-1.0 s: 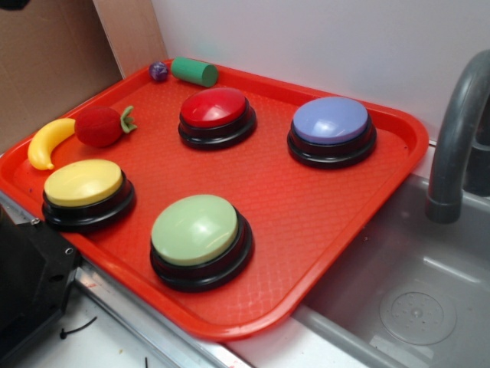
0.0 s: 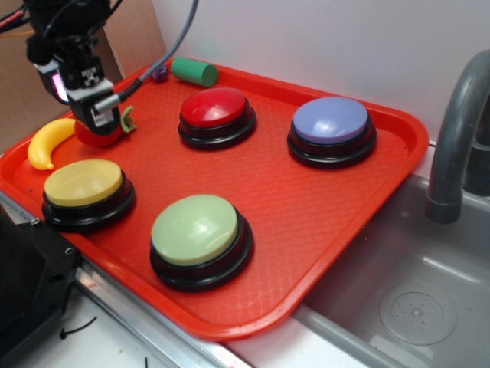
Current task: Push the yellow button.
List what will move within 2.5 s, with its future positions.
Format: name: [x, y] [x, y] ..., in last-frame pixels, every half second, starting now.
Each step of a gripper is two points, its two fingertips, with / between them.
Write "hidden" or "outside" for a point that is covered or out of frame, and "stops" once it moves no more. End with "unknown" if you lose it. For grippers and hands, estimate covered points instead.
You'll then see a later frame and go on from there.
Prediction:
robot's right gripper: [78, 99]/[108, 120] [87, 143]/[104, 170] [81, 165]/[99, 195] [67, 126]/[90, 153] [56, 87]/[83, 111] [43, 54]/[74, 72]

